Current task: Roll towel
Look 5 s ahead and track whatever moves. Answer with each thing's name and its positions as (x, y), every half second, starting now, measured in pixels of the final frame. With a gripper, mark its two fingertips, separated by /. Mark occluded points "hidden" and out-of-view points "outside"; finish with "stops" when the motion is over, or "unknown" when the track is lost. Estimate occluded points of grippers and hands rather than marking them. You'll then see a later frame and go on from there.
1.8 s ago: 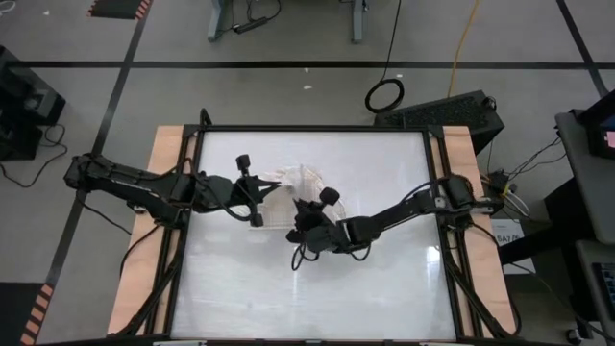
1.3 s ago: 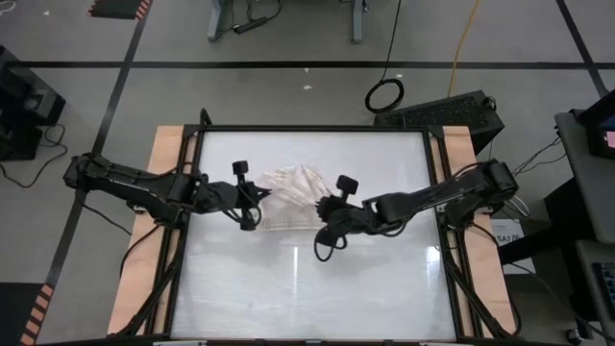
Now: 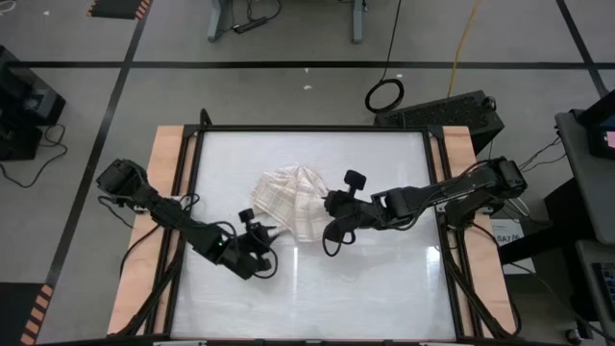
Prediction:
white plaid towel: (295, 202) (294, 202) (293, 202) (296, 181) (272, 128) (267, 111) (272, 150) (276, 186) (280, 213) (283, 221) (291, 221)
robot's left gripper: (277, 228)/(279, 235) (265, 233)/(268, 244) (268, 223)/(269, 226) (260, 176)/(260, 176) (225, 96)/(226, 96) (224, 45)/(224, 45) (251, 111)/(251, 111) (266, 214)/(266, 214) (289, 266)/(286, 271) (288, 272)/(273, 293) (282, 191)/(285, 215)
robot's right gripper: (322, 199)/(322, 199) (326, 199)/(326, 199) (322, 194)/(322, 194) (310, 134)/(310, 134) (318, 44)/(319, 44) (305, 20)/(305, 19) (321, 88)/(321, 88) (325, 157)/(325, 157) (334, 206)/(334, 206) (342, 207)/(342, 206) (351, 207)/(351, 206)

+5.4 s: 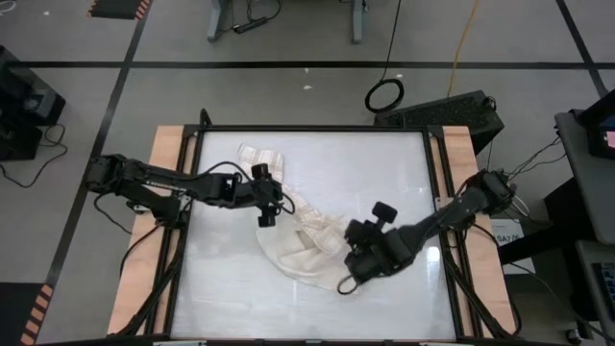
robot's left gripper: (281, 184)/(284, 201) (311, 223)/(308, 238) (335, 243)/(331, 254) (350, 252)/(346, 257) (349, 244)/(344, 249) (350, 239)/(349, 239) (336, 241)/(335, 241) (329, 201)/(329, 202) (327, 207)/(327, 207) (334, 225)/(334, 225) (341, 242)/(341, 242)
robot's right gripper: (357, 225)/(358, 225) (361, 238)/(367, 230) (368, 253)/(375, 240) (378, 278)/(383, 268) (371, 284)/(375, 273) (368, 286)/(372, 276) (356, 288)/(358, 283) (357, 290)/(358, 289) (359, 282)/(360, 280) (360, 250)/(360, 249) (358, 270)/(359, 266)

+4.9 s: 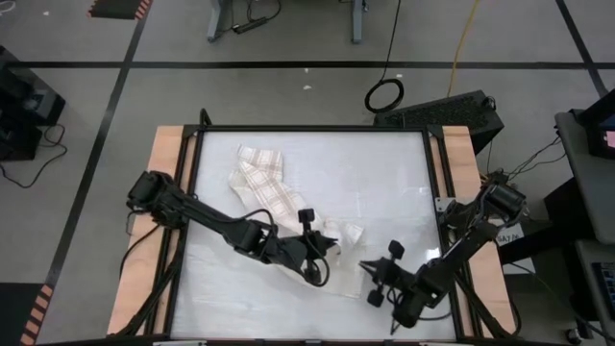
robot's left gripper: (338, 240)/(338, 240) (341, 237)/(341, 237) (341, 236)/(341, 236) (341, 236)/(341, 236) (341, 233)/(341, 233) (341, 233)/(341, 233) (340, 247)/(340, 247) (337, 249)/(336, 257) (337, 252)/(337, 253) (337, 252)/(337, 254) (334, 266)/(330, 283)
robot's right gripper: (360, 264)/(360, 262) (340, 272)/(349, 254) (341, 262)/(344, 256) (343, 263)/(343, 263) (341, 267)/(348, 255) (340, 257)/(343, 252) (353, 272)/(353, 272) (355, 281)/(355, 281) (342, 278)/(348, 263) (344, 272)/(344, 272) (360, 285)/(360, 285)

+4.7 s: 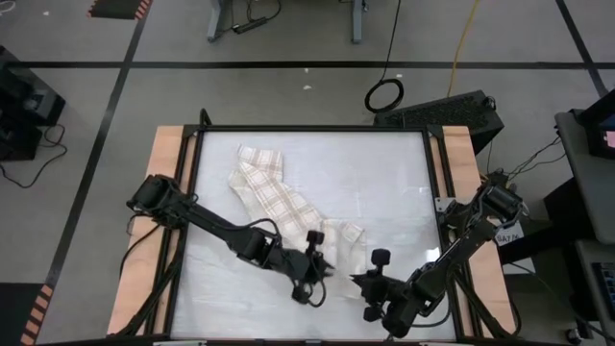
robot's left gripper: (335, 269)/(333, 275) (332, 268)/(328, 285) (336, 272)/(332, 289) (344, 288)/(339, 303) (352, 294)/(347, 306) (347, 282)/(342, 293) (345, 288)/(342, 294) (349, 294)/(349, 295) (349, 294)/(349, 295) (349, 297)/(349, 298) (352, 303)/(351, 303)
robot's right gripper: (351, 276)/(351, 276) (360, 290)/(360, 289) (361, 299)/(361, 293) (370, 308)/(368, 298) (364, 302)/(361, 288) (365, 303)/(363, 290) (366, 304)/(364, 291) (364, 304)/(362, 291) (370, 304)/(365, 293) (365, 305)/(360, 293) (364, 304)/(358, 293)

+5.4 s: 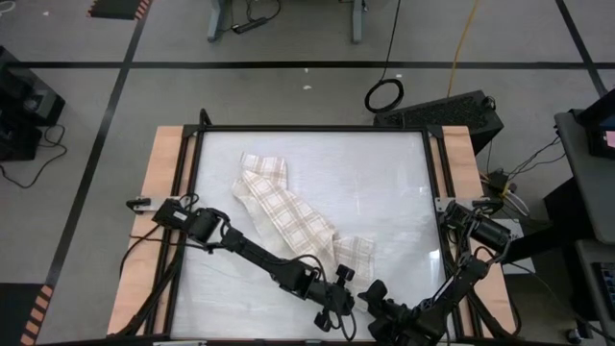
robot's left gripper: (353, 304)/(353, 305) (351, 300)/(350, 301) (352, 295)/(350, 299) (352, 294)/(350, 299) (351, 296)/(349, 300) (349, 301)/(347, 306) (355, 291)/(352, 304) (353, 282)/(352, 297) (353, 286)/(353, 290) (353, 290)/(353, 290) (356, 294)/(356, 294)
robot's right gripper: (362, 305)/(357, 294) (361, 303)/(357, 296) (363, 306)/(358, 296) (364, 309)/(360, 300) (361, 310)/(360, 306) (359, 306)/(359, 306) (357, 298)/(357, 298) (355, 293)/(355, 293) (354, 290)/(354, 290) (360, 296)/(358, 286) (357, 300)/(356, 289)

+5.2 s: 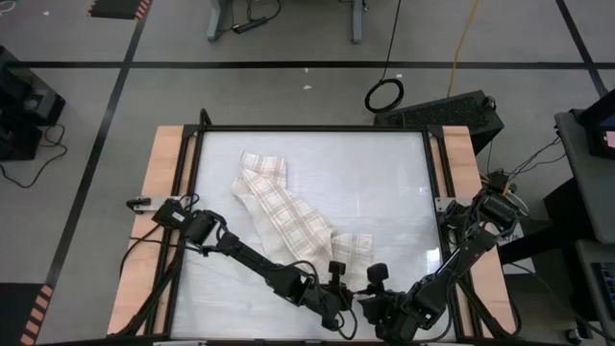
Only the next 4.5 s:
white plaid towel: (304, 232) (304, 231) (304, 231) (305, 230) (308, 229) (311, 227) (312, 225) (311, 224) stops
robot's left gripper: (356, 294)/(356, 294) (357, 293)/(357, 294) (354, 285)/(353, 299) (315, 246)/(314, 258) (280, 193)/(280, 206) (250, 198)/(253, 211) (258, 198)/(258, 199) (244, 210)/(245, 218) (249, 209)/(248, 215) (240, 180)/(240, 180)
robot's right gripper: (359, 300)/(358, 293) (358, 296)/(357, 293) (360, 291)/(360, 291) (365, 290)/(365, 290) (390, 283)/(390, 283) (400, 259)/(400, 259) (402, 238)/(402, 238) stops

